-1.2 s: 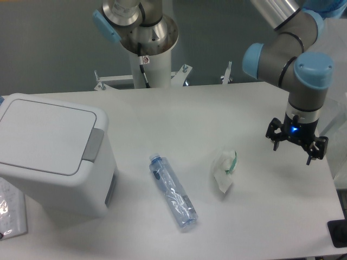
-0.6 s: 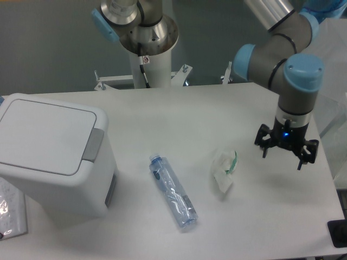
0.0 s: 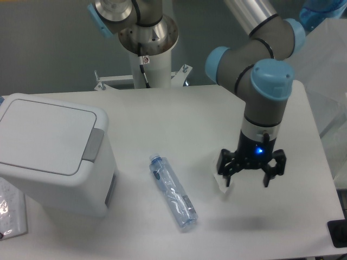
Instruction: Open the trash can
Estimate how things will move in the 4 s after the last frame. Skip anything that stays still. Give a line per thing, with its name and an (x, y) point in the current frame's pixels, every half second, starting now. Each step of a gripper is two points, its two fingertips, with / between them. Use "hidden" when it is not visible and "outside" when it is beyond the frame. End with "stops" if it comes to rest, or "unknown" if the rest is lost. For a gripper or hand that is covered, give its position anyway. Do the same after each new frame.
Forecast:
gripper: (264, 183)/(229, 183) (221, 189)/(182, 188) (161, 174)/(120, 168) (144, 150)/(103, 142) (138, 153)/(98, 144) (139, 157)/(99, 148) (143, 157)/(101, 148) (210, 151)/(169, 146) (293, 154)/(255, 152)

